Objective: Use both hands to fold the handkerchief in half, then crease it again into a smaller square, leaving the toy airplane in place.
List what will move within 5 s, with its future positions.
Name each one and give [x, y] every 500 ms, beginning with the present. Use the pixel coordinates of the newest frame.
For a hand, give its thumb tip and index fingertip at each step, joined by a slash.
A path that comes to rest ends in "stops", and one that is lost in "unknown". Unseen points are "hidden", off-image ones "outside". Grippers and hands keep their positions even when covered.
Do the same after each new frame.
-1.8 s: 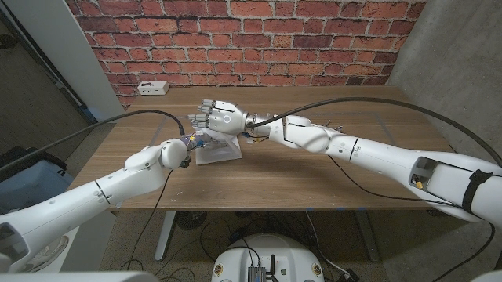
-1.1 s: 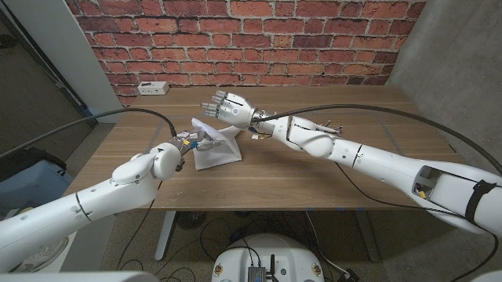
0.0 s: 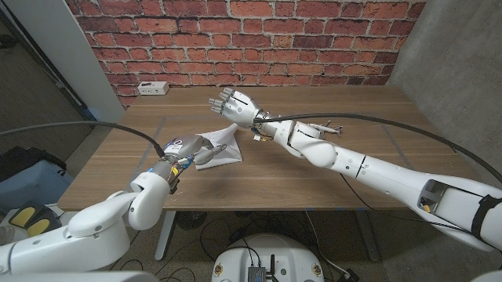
left robot hand: [226, 146]/[213, 147] [228, 142]/[218, 145] [216, 138]/[216, 141] [198, 138]/[206, 137] [185, 140]/[196, 138] [182, 142]/[190, 139] [181, 144]/[188, 141] stops
right robot hand: [227, 118]/[210, 109] [228, 116]/[215, 105] [225, 118]/[216, 105] [220, 124]/[215, 111] [213, 133]/[211, 120] [207, 142]/[205, 129] [203, 147]/[202, 133] [200, 149]/[198, 135] [198, 150]/[195, 137] [199, 146]/[195, 138] [199, 134]/[199, 127]

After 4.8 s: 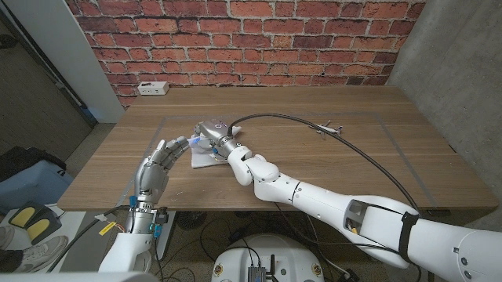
white handkerchief: [214, 147] [210, 144] [208, 143] [206, 143] [201, 148] [196, 160] [197, 164] stops
left robot hand: [181, 147]/[188, 144] [184, 147]/[191, 143] [185, 146]/[193, 142] [187, 144]/[195, 141] [187, 144]/[194, 141] [186, 143]/[193, 140] [187, 143]/[194, 140] [187, 143]/[195, 140] [193, 141]/[194, 135] [197, 139]/[196, 132] [199, 139]/[199, 130]
right robot hand: [198, 142]/[195, 136] [202, 123]/[206, 114] [198, 120]/[202, 112] [194, 118]/[199, 110] [190, 129]/[188, 122] [189, 136]/[183, 132] [191, 136]/[187, 128] [191, 124]/[195, 121] [202, 118]/[205, 114] [213, 113]/[215, 109] [224, 108]/[225, 105]

